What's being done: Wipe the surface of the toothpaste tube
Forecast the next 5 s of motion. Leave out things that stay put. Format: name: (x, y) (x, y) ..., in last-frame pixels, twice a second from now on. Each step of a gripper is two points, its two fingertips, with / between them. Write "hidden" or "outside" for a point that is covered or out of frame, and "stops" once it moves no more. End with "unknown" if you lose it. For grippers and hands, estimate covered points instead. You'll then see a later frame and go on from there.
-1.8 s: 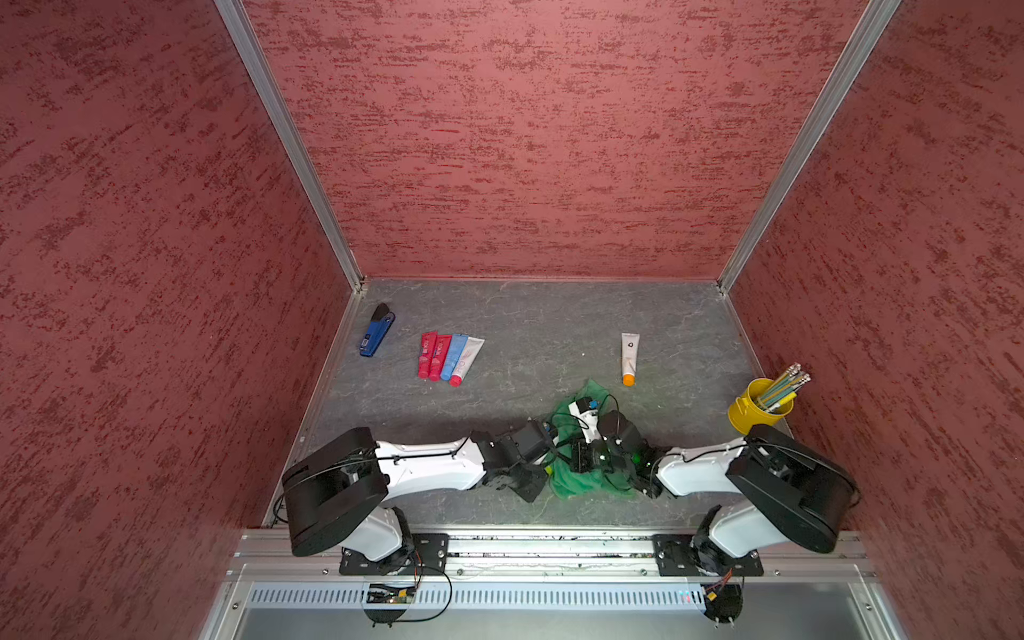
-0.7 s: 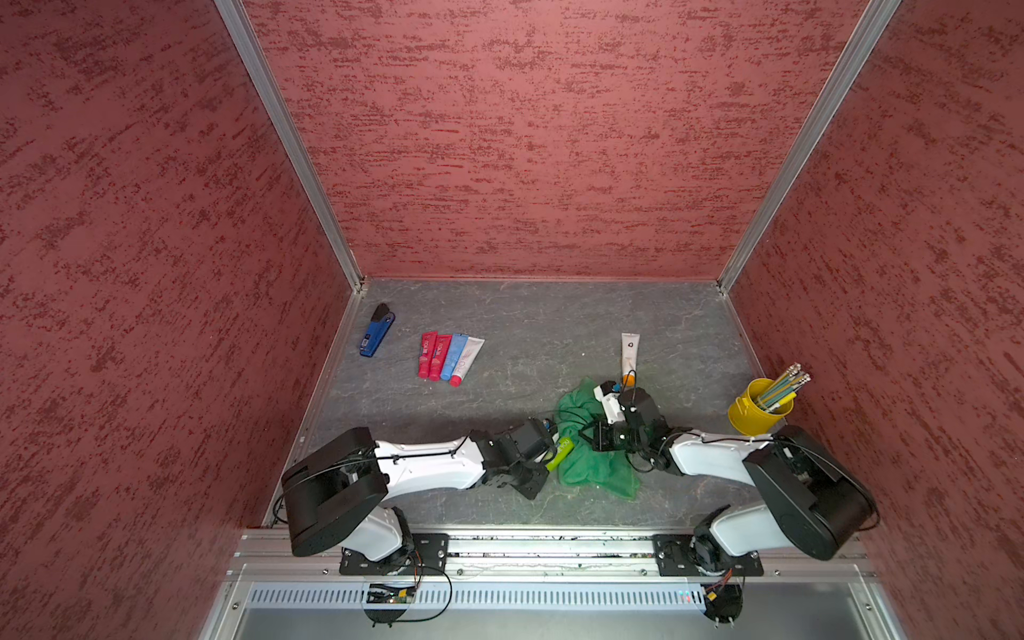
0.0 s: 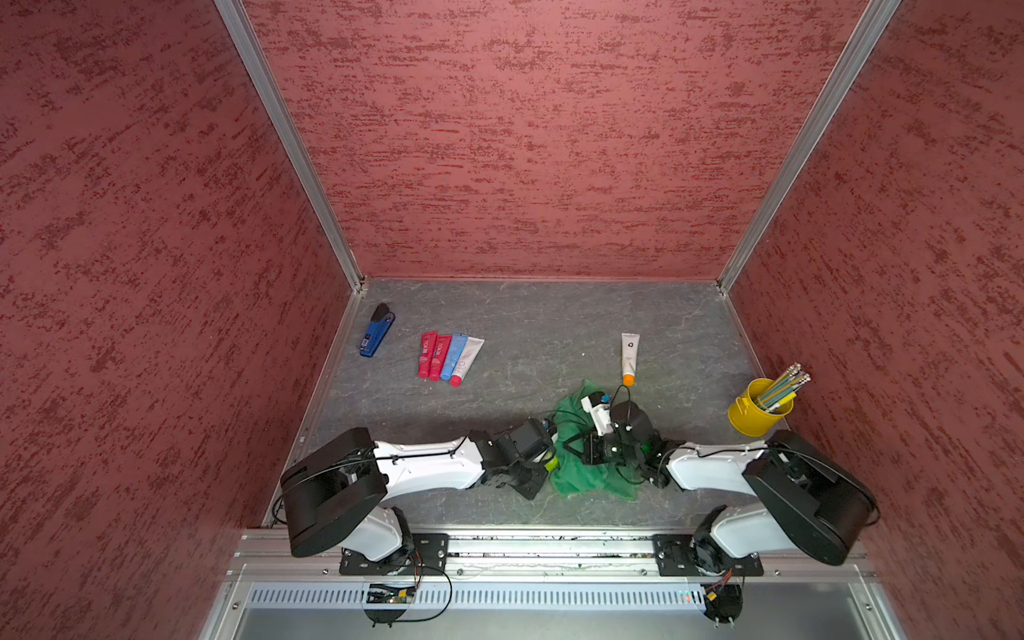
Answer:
lime green tube: (558, 456) (560, 448) hidden hidden hidden (541, 435) (524, 406) (503, 381) (486, 365) stops
robot's left gripper: (533, 475)/(541, 481) (532, 472)/(540, 478) (531, 472)/(539, 478) (529, 474)/(537, 479) (527, 475)/(536, 481) (519, 459)/(527, 463) (505, 435)/(514, 437) (493, 399)/(502, 400) (471, 394)/(480, 394) (471, 390)/(479, 391) (462, 387)/(474, 388)
robot's right gripper: (567, 442)/(568, 442) (589, 429)/(591, 429) (568, 426)/(570, 426) (552, 430)/(553, 430) (540, 450)/(542, 450) (584, 412)/(586, 412) (602, 418)/(604, 418) stops

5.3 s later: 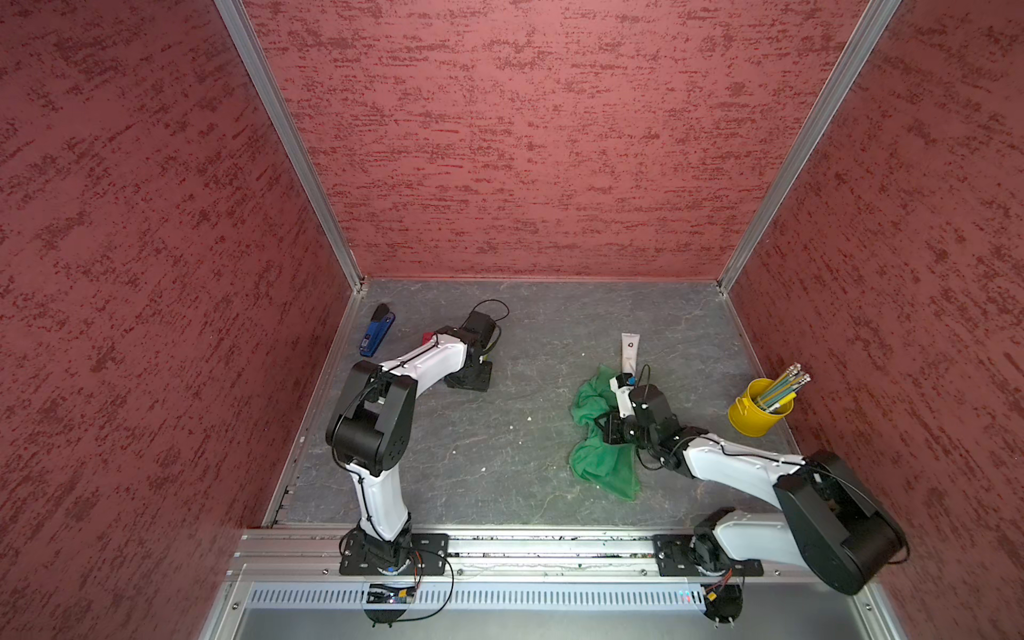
white tube with orange cap: (629, 358) (629, 358) (629, 358) (629, 358) (628, 358) (627, 358) (626, 358) (605, 357) (558, 372) (547, 410) (551, 431)
robot's left gripper: (462, 383)/(480, 386) (485, 365)/(502, 366) (482, 368)/(499, 369) (550, 343)/(573, 346) (593, 362)/(618, 366) (615, 359)/(640, 362) (617, 375)/(635, 379) (599, 373)/(607, 375) (539, 375)/(548, 376) (525, 434)/(533, 438) (527, 454)/(535, 461)
robot's right gripper: (598, 419)/(599, 419) (597, 419)/(599, 419) (597, 420)/(599, 420) (605, 441)/(607, 441) (609, 454)/(611, 455) (610, 455)/(611, 455) (608, 455)/(609, 456) (604, 449)/(606, 449) (609, 427)/(610, 427) (610, 395)/(612, 395) (599, 400)/(601, 400)

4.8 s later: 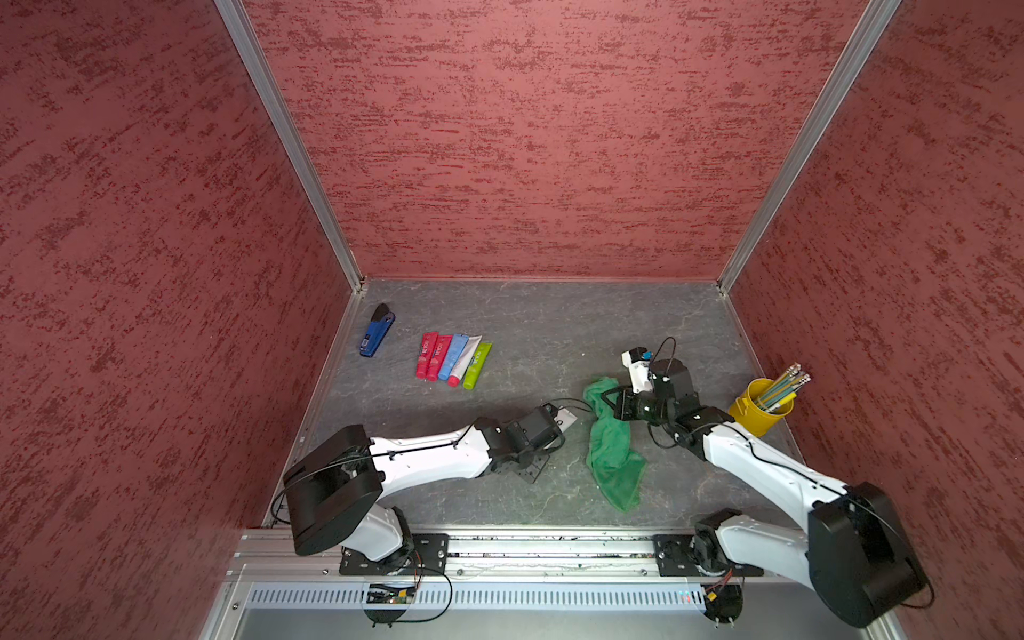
green cloth: (613, 445) (609, 445) (605, 446) (601, 447) (598, 449) (597, 446) (593, 451) (601, 443) (600, 445) (595, 451) (601, 445)
robot's right gripper: (604, 394)/(606, 394) (595, 400)/(597, 400) (580, 393)/(582, 393) (564, 403)/(565, 402) (545, 425)/(546, 425) (569, 399)/(570, 399) (551, 425)/(553, 424) (583, 412)/(584, 412) (571, 418)/(573, 417) (551, 448)/(553, 448) (586, 407)/(587, 407)

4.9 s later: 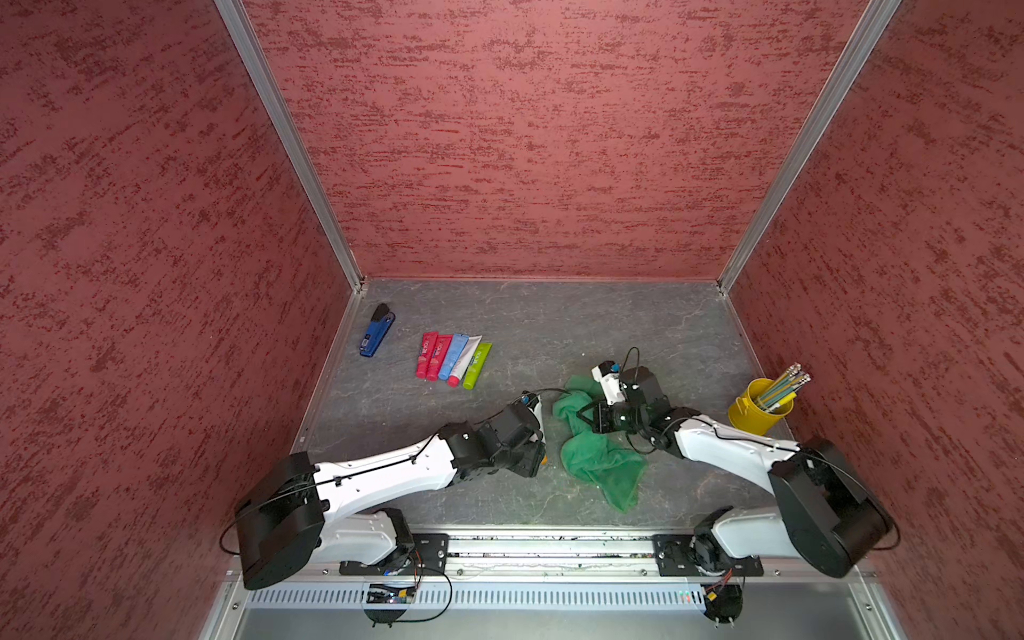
robot's left gripper: (519, 443)/(543, 454) (524, 444)/(545, 450) (528, 448)/(539, 451) (518, 464)/(539, 474) (521, 472)/(530, 477) (520, 471)/(529, 476) (521, 465)/(529, 469) (527, 443)/(550, 451) (518, 430)/(532, 428) (524, 445)/(533, 445) (538, 453)/(544, 454)
robot's right gripper: (580, 412)/(582, 412) (596, 403)/(597, 403) (592, 398)/(594, 398) (582, 399)/(583, 399) (557, 419)/(558, 419) (539, 441)/(540, 441) (566, 405)/(568, 405) (585, 403)/(587, 403) stops

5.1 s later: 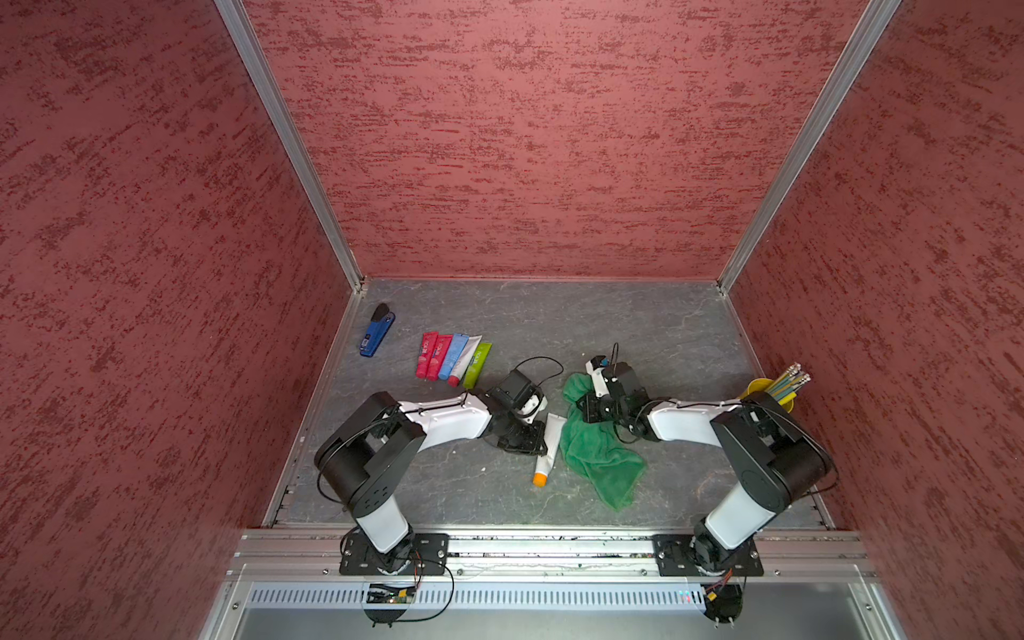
white tube with orange cap: (549, 448) (515, 437) (495, 428) (508, 424) (515, 424) hidden (544, 429) (544, 436) (538, 441) stops
robot's left gripper: (542, 452)/(545, 453) (524, 438)/(526, 438) (489, 423)/(489, 423) (506, 422)/(514, 429) (480, 425)/(508, 431) (502, 454)/(520, 458) (522, 462)/(531, 466) stops
robot's right gripper: (580, 402)/(582, 402) (581, 402)/(582, 402) (584, 404)/(586, 404) (584, 404)/(586, 404) (584, 404)/(586, 404) (584, 404)/(586, 404) (591, 391)/(593, 391) (565, 404)/(566, 404) (549, 415)/(550, 415) (527, 435)/(529, 434) (549, 409)/(550, 409)

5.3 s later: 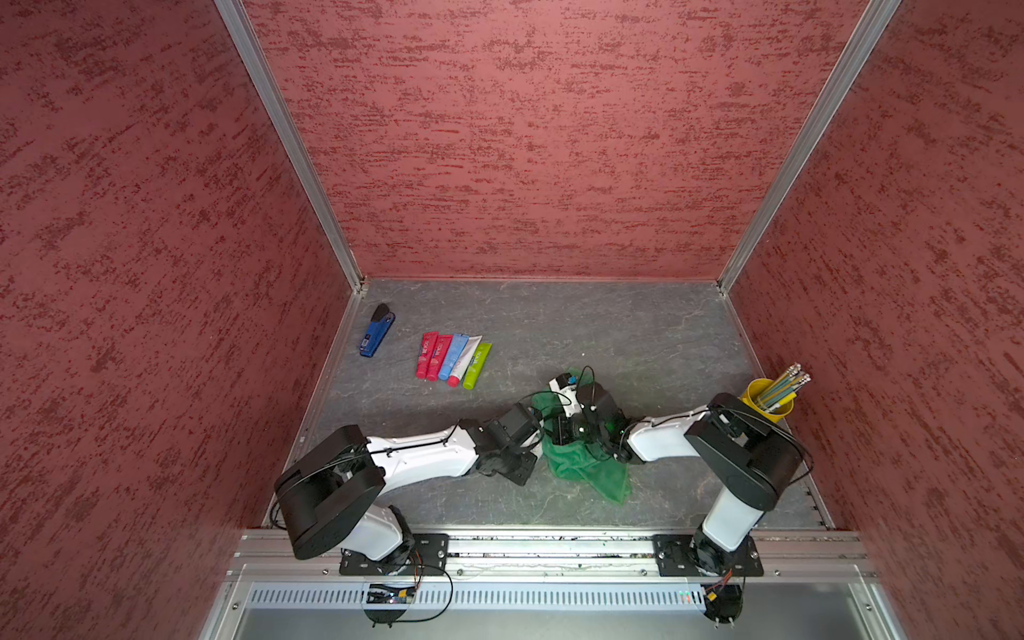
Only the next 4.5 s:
robot's right gripper: (539, 426)/(540, 426) (540, 428)/(541, 428) (555, 410)/(557, 410) (539, 435)/(540, 435) (564, 405)/(565, 405) (540, 430)/(542, 430) (540, 425)/(542, 425) (557, 410)/(558, 410) (536, 446)/(537, 446) (561, 422)/(562, 422)

